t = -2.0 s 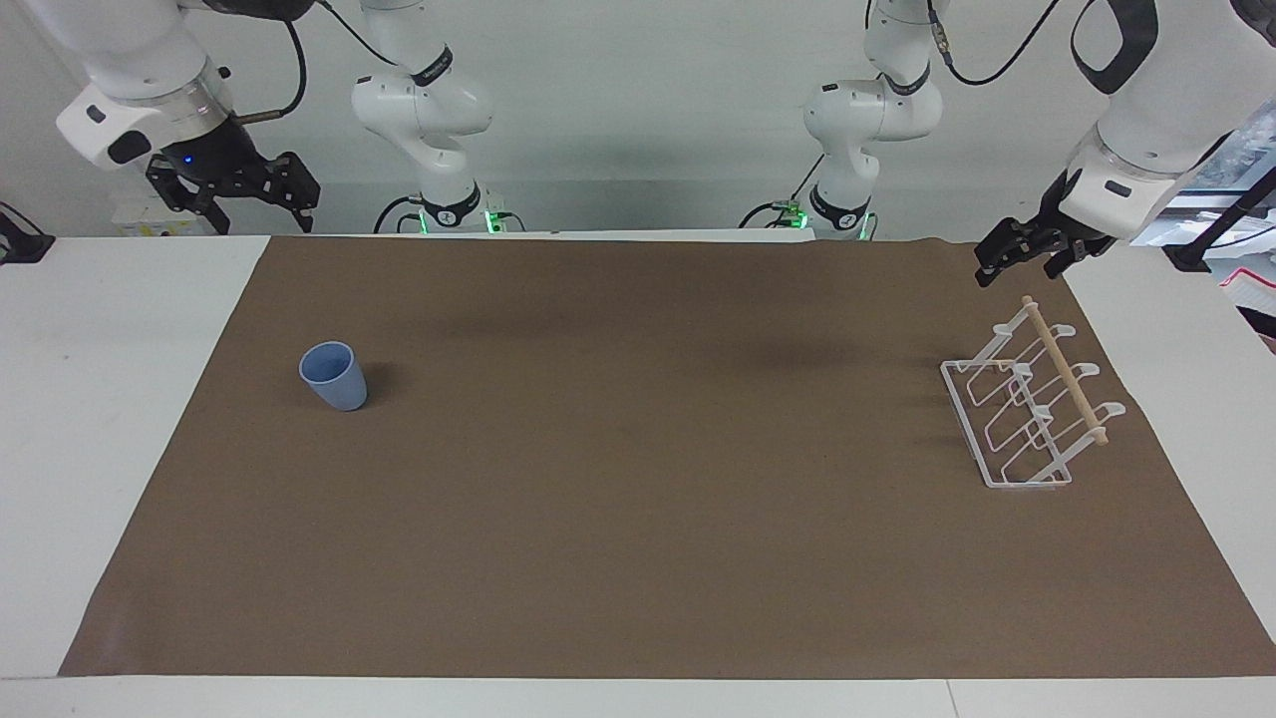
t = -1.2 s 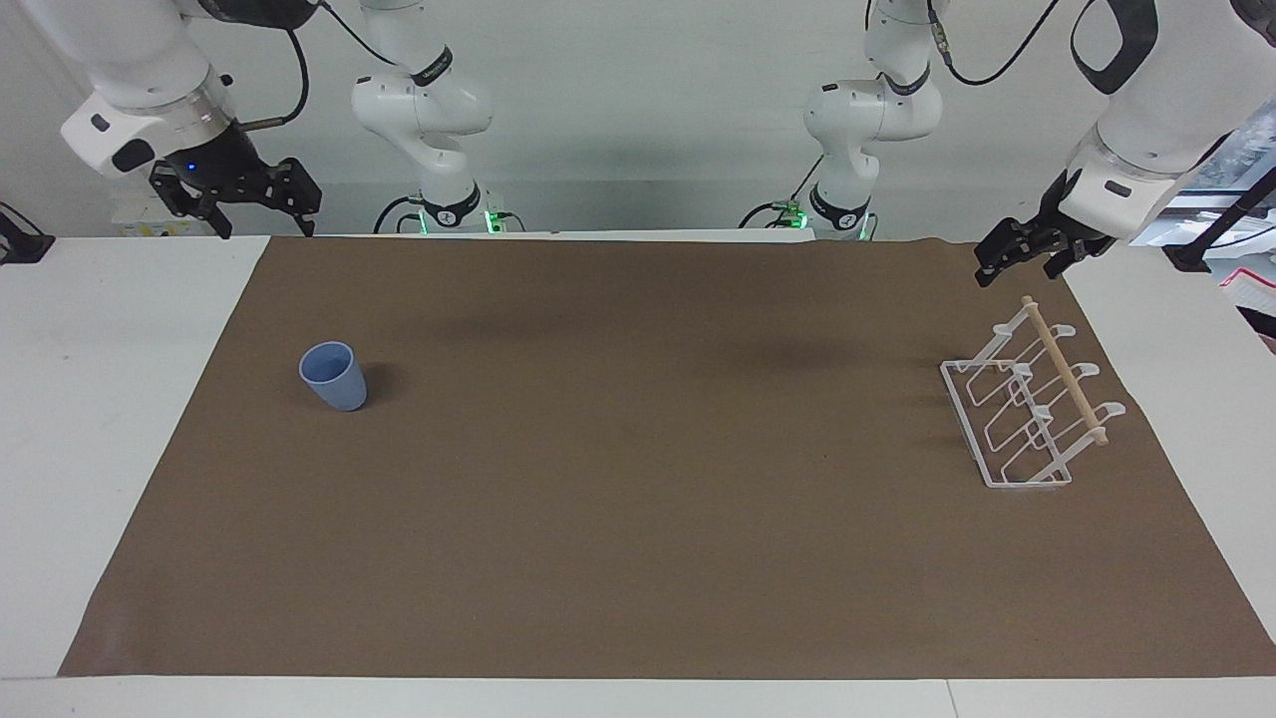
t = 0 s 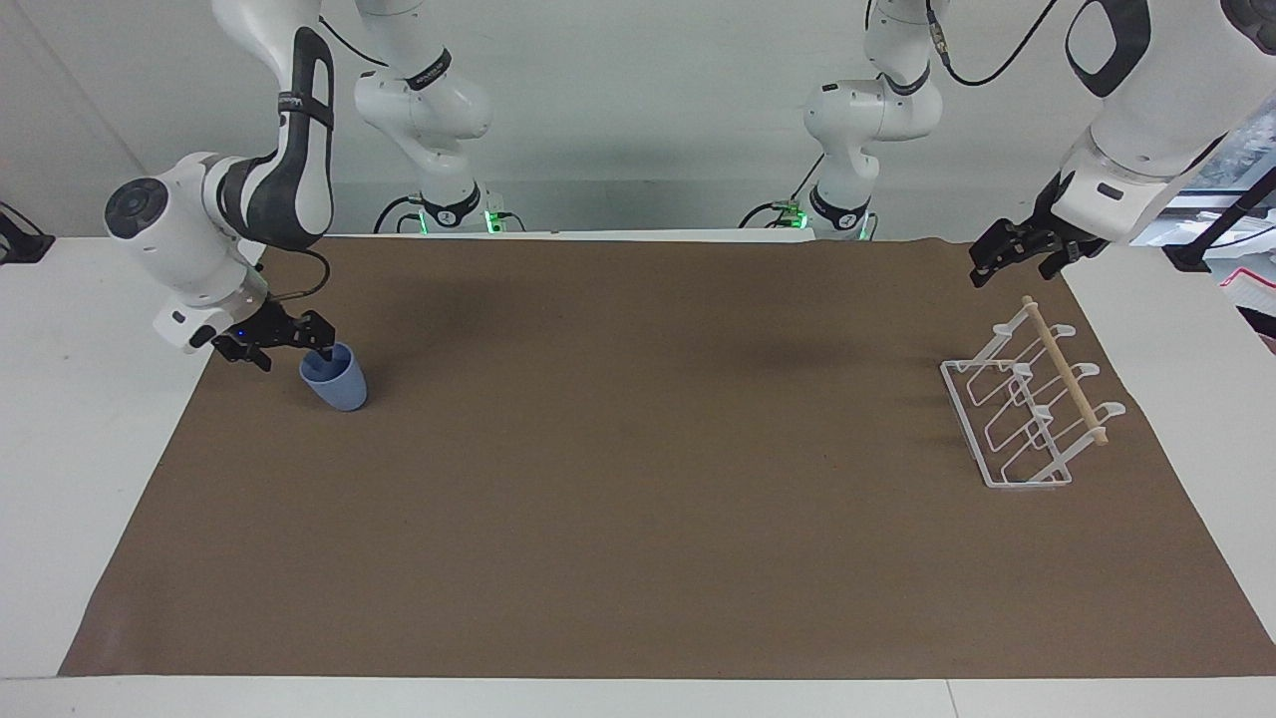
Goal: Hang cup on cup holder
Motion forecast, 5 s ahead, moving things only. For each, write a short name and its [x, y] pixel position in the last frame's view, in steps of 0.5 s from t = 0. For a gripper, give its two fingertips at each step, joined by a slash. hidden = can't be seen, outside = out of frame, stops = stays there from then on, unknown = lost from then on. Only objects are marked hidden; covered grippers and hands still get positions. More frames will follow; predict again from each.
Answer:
blue cup: [333, 375] [333, 375] [340, 369] [434, 339] [615, 300] [716, 269] [746, 257] [750, 257] [746, 257] [768, 271] [859, 306]
robot's left gripper: [981, 278]/[1045, 270] [976, 281]/[1038, 272] [971, 282]/[1030, 268] [933, 290]/[971, 257] [886, 300]/[889, 250] [823, 293]/[810, 237] [795, 293]/[779, 238] [774, 292]/[764, 242] [765, 293]/[757, 255] [790, 302]/[784, 267] [883, 326]/[879, 291]
robot's right gripper: [272, 366]/[329, 357] [294, 381]/[333, 371] [317, 378]/[320, 377] [414, 347]/[417, 345] [610, 307]/[612, 306] [703, 274]/[706, 273] [730, 262]/[732, 261] [729, 263]/[731, 262] [728, 265]/[730, 264] [695, 287]/[715, 279] [445, 312]/[498, 303]

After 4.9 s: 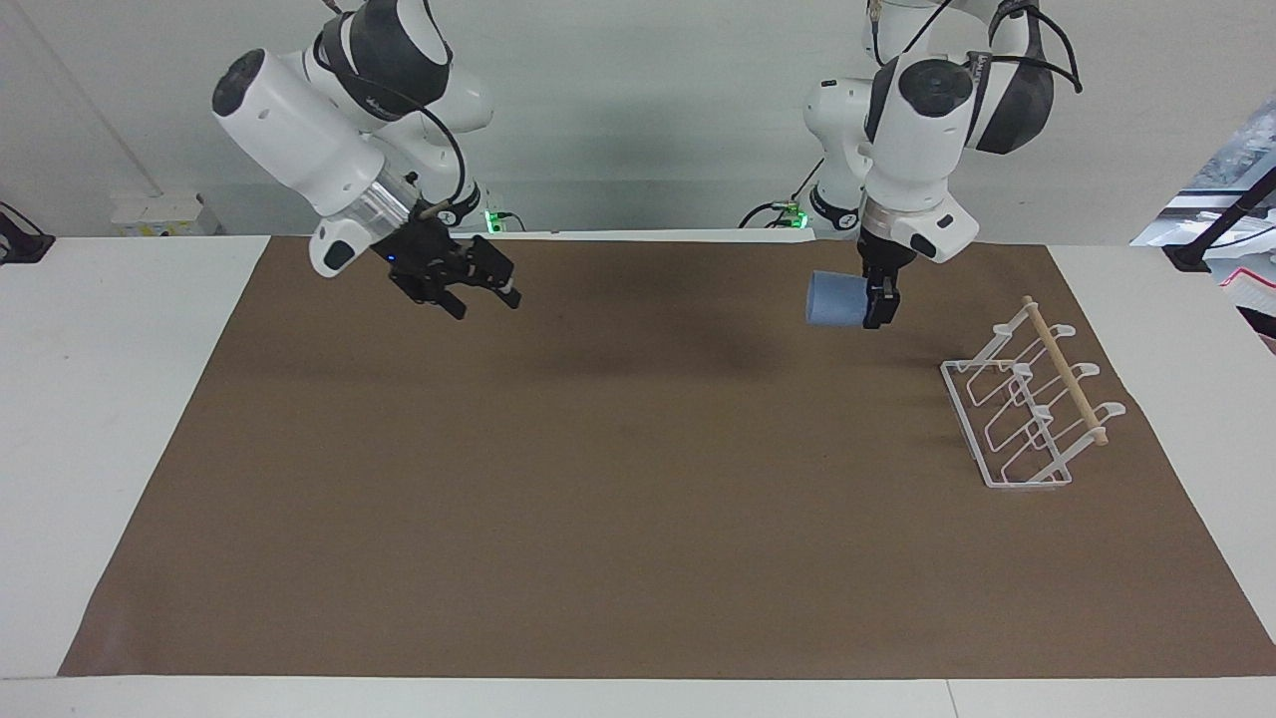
blue cup: [841, 301] [941, 328] [1016, 342] [1052, 364] [1047, 399] [1022, 434] stops
robot's left gripper: [864, 323]/[860, 288] [978, 338]/[973, 298] [1078, 320]/[1063, 279] [1084, 374]/[1070, 331] [1082, 405]/[1068, 363] [1078, 437]/[1065, 377] [1030, 409]/[1019, 348] [1030, 377]/[1047, 317] [980, 355]/[1016, 306] [942, 298]/[1001, 278] [965, 274]/[1030, 271]
robot's right gripper: [484, 316]/[533, 304] [308, 258]/[375, 266] [269, 227]/[343, 233] [266, 237]/[340, 242] [261, 232]/[335, 237] stops

